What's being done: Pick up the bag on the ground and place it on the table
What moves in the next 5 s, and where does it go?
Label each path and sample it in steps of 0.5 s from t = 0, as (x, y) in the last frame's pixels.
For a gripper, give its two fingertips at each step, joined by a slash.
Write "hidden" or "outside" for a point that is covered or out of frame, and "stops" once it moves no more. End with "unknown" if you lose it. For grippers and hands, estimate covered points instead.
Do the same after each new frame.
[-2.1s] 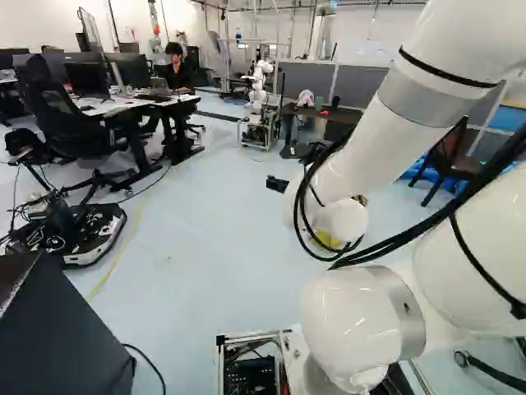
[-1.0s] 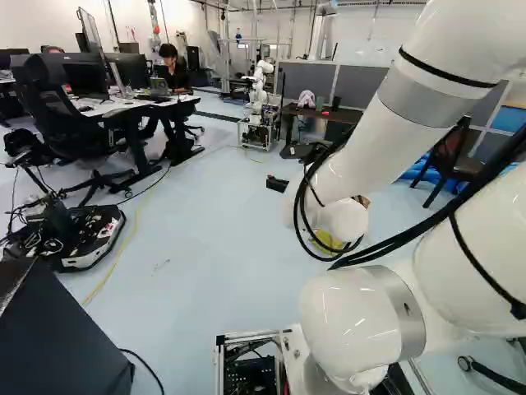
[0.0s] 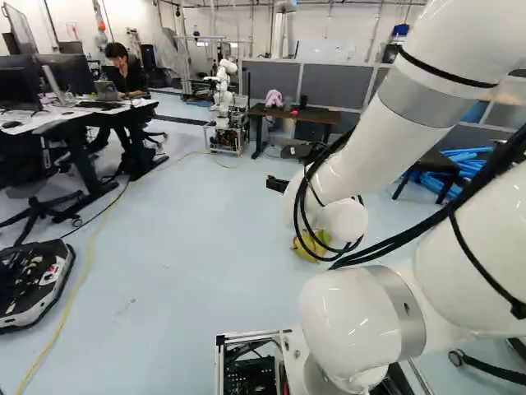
yellow and tan tote bag: (316, 235) (311, 240) (309, 246) (310, 253) (303, 260) (298, 269) (296, 274) stops
robot's right gripper: (272, 177)/(308, 176) (272, 177)/(308, 176) (272, 177)/(308, 176) (272, 177)/(308, 176) (272, 177)/(308, 176) (272, 177)/(308, 176) (272, 177)/(308, 176) (271, 174)/(306, 173) (272, 176)/(305, 176) (274, 184)/(306, 184) (278, 191)/(308, 192)

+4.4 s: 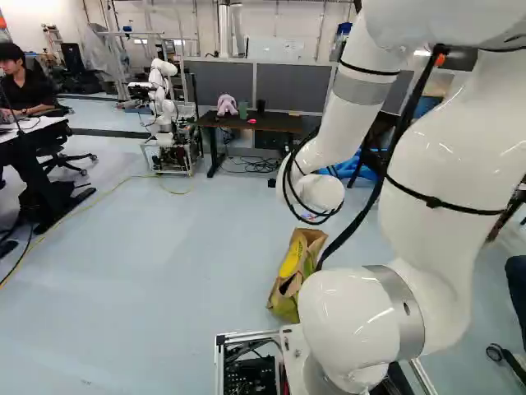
robot's right gripper: (274, 182)/(306, 182) (277, 189)/(308, 190) (281, 199)/(311, 201) (285, 209)/(314, 212) (289, 217)/(317, 221) (288, 222)/(315, 227) (288, 228)/(314, 234) (287, 234)/(313, 243) (287, 237)/(311, 250) (286, 243)/(310, 256) (288, 249)/(311, 262)

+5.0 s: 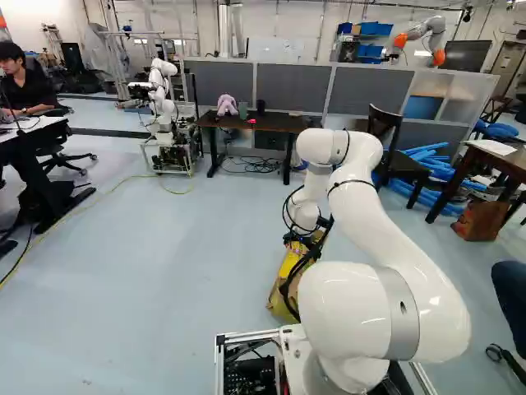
yellow and tan tote bag: (296, 276) (296, 276) (296, 277) (296, 278) (296, 279) (296, 279) (296, 276) (295, 274) (292, 271) (288, 269) (284, 269)
robot's right gripper: (288, 249)/(311, 262) (290, 253)/(313, 266) (291, 257)/(313, 271) (290, 261)/(312, 274) (295, 266)/(305, 272) (300, 269)/(301, 269) (300, 265)/(301, 265) (298, 261)/(299, 261) (295, 257)/(296, 258) (292, 255)/(293, 256) (289, 254)/(290, 254)

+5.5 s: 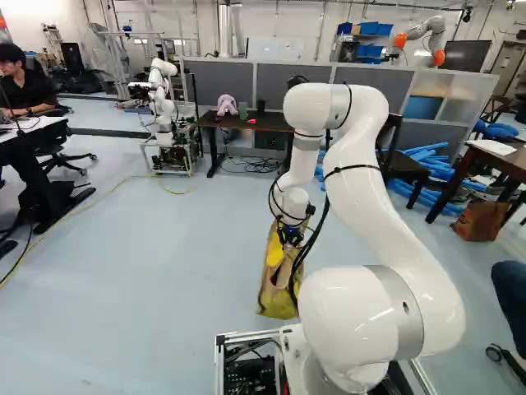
yellow and tan tote bag: (282, 270) (281, 270) (281, 270) (283, 264) (284, 258) (286, 252) (288, 245) (290, 240) (290, 235) (291, 230) (291, 223)
robot's right gripper: (286, 253)/(287, 254) (284, 254)/(285, 255) (285, 254)/(286, 254) (288, 247)/(289, 247) (289, 240)/(290, 240) (290, 234)/(291, 234) (292, 227)/(293, 227) (293, 221)/(294, 221) (294, 217)/(295, 217) (294, 211)/(295, 212) (295, 205)/(296, 206)

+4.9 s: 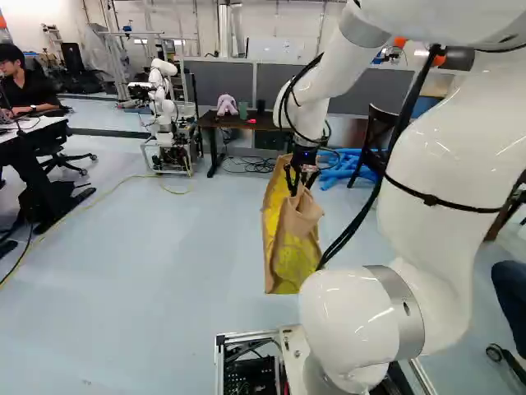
yellow and tan tote bag: (291, 225) (292, 214) (293, 204) (294, 195) (296, 184) (296, 177) stops
robot's right gripper: (295, 207)/(296, 207) (296, 198)/(297, 198) (295, 186)/(296, 186) (296, 176)/(297, 176) (297, 167)/(298, 167) (297, 159)/(299, 159) stops

